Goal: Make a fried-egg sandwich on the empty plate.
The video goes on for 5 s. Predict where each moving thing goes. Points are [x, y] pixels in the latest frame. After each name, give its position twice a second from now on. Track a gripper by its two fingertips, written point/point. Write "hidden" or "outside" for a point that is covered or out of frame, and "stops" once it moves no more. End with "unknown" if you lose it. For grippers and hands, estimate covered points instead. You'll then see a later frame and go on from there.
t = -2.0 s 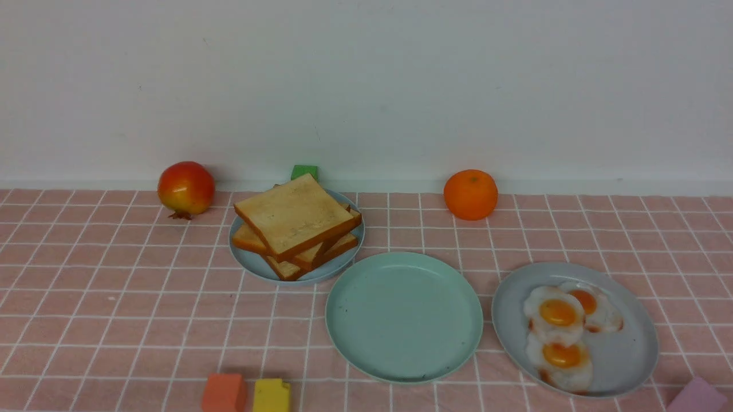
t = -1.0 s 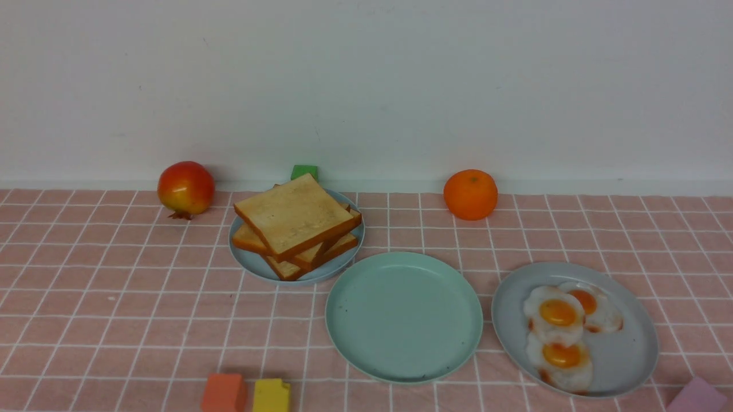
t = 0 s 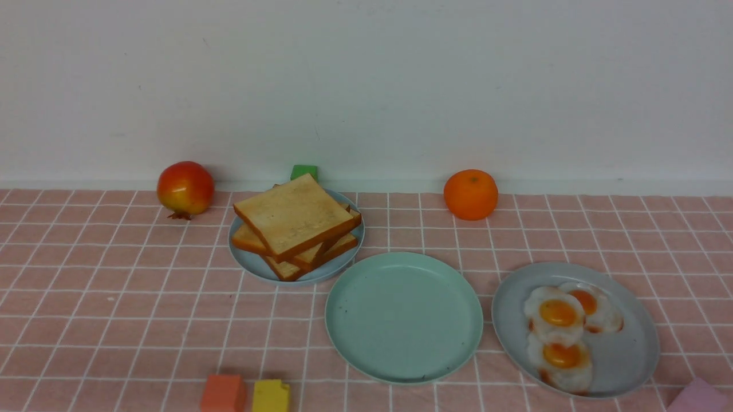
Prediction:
toast slice: [295, 215] [295, 215] [295, 215] [295, 215] [295, 215] [295, 214] [296, 213] [308, 204] [361, 233] [406, 298] [403, 306]
robot's left gripper: outside outside [110, 189]/[134, 176] [171, 190]/[186, 176] [210, 210]/[230, 185] [237, 218]/[252, 193] [250, 201]/[254, 194] [252, 169]/[255, 165] [351, 208]/[355, 207] [384, 249]/[389, 248] [361, 255]/[388, 253]
robot's right gripper: outside outside outside [589, 275]/[609, 280] [550, 286]/[568, 289] [545, 268]/[564, 272] [545, 267]/[564, 272] [546, 274]/[564, 278] [564, 316]/[584, 316] [572, 317]/[592, 317] [588, 300]/[630, 303]

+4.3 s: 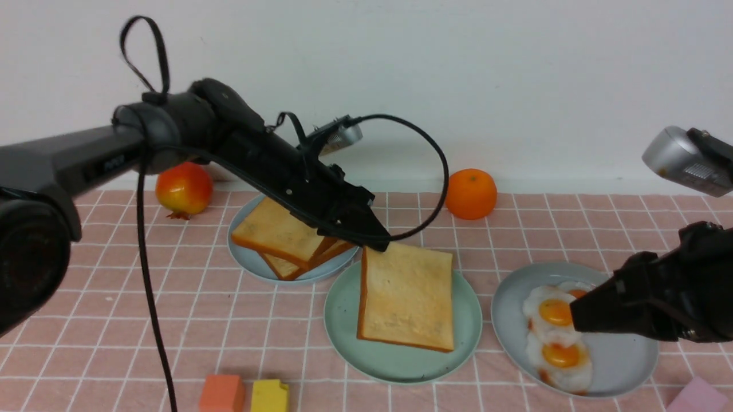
toast slice: [407, 295] [404, 303] [402, 311] [400, 317] [400, 317] [400, 317] [400, 317] [400, 317] [400, 317] [402, 317] [407, 318]
fried egg: [554, 314] [554, 314] [554, 314] [554, 314] [554, 314] [553, 314] [547, 312] [494, 311] [441, 309] [404, 308] [408, 309]
robot's left gripper: [384, 240]/[389, 239] [369, 257]/[382, 256] [334, 222]/[372, 220] [311, 157]/[338, 162] [381, 191]/[400, 205] [386, 228]/[408, 240] [386, 230]/[408, 242] [372, 249]/[393, 263] [330, 291]/[351, 305] [308, 286]/[330, 300] [301, 274]/[325, 282]
robot's right gripper: [572, 317]/[591, 316] [574, 316]/[600, 315] [608, 300]/[661, 317] [581, 315]/[618, 336] [555, 318]/[588, 338] [559, 320]/[581, 334] [568, 320]/[573, 324] [553, 289]/[558, 292] [431, 290]/[436, 292] [422, 314]/[429, 319] [435, 265]/[471, 269]

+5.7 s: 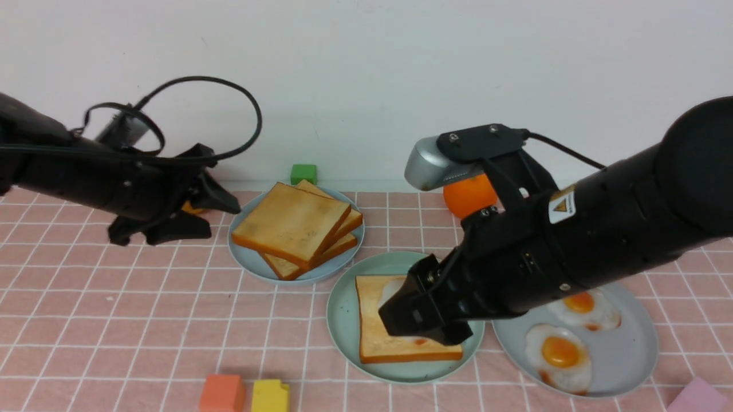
toast slice: [292, 224] [292, 224] [298, 221] [297, 204] [366, 258] [404, 299] [408, 301] [406, 303] stops
robot's left gripper: [214, 226]/[240, 201] [227, 242]/[252, 215] [245, 231]/[256, 219] [247, 215]/[250, 212] [313, 210]/[316, 210] [361, 246]/[364, 247] [370, 254]/[373, 255] [366, 254]/[372, 256] [352, 247]/[379, 255] [315, 150]/[345, 152] [231, 178]/[232, 178]
robot's right gripper: [388, 325]/[429, 295] [387, 325]/[428, 295] [387, 324]/[427, 295] [390, 322]/[426, 298] [508, 301]/[547, 285] [539, 322]/[579, 310] [531, 310]/[569, 295] [531, 310]/[569, 295] [531, 310]/[569, 295] [581, 317]/[597, 309] [678, 359]/[678, 359]

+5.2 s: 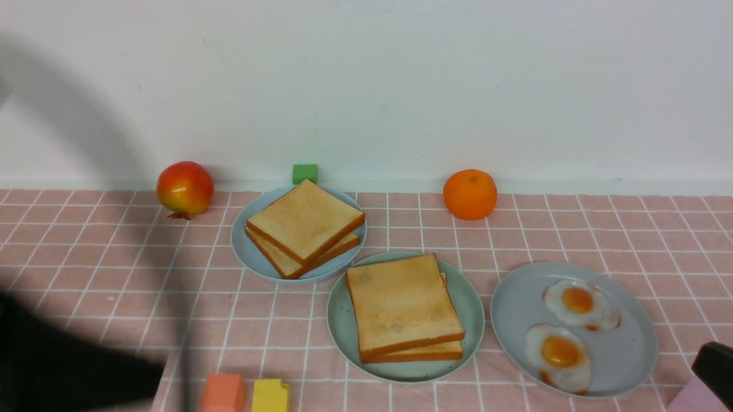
robot's left gripper: [156, 338]/[157, 339] outside outside outside outside stops
robot's right gripper: [698, 360]/[698, 359] [698, 364]/[699, 364] [697, 365]/[699, 364] [696, 366]/[699, 365] [695, 367]/[699, 365] [724, 361]/[731, 357] outside outside stops

